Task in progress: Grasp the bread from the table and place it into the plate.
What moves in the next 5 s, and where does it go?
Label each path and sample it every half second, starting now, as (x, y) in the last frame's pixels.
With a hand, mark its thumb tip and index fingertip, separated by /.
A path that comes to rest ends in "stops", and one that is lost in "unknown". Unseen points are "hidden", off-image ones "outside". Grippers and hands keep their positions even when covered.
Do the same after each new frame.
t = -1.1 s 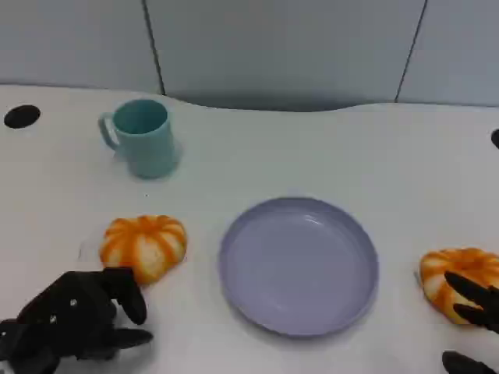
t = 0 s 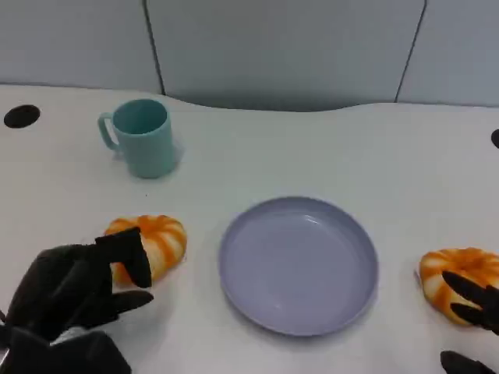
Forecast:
orange striped ring bread: (143, 249) (143, 249) (143, 249) (143, 249) (149, 239) (156, 230) (166, 215) (201, 197) (265, 200) (292, 224) (303, 223)
left robot hand: (152, 297)/(146, 285) (135, 295)/(173, 238) (131, 278)/(165, 208) (134, 267)/(166, 219) (139, 260)/(162, 216) (146, 253)/(162, 213) (156, 246)/(166, 200) (188, 240)/(199, 180) (243, 242)/(266, 180) (265, 253)/(296, 207) (264, 247)/(307, 218)

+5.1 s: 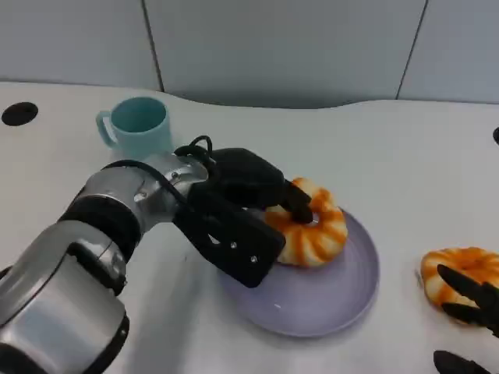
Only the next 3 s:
left robot hand: (262, 245)/(309, 220) (253, 245)/(306, 214) (244, 244)/(302, 209) (241, 237)/(288, 211) (199, 224)/(246, 176) (165, 280)/(177, 252) (156, 322)/(146, 311)

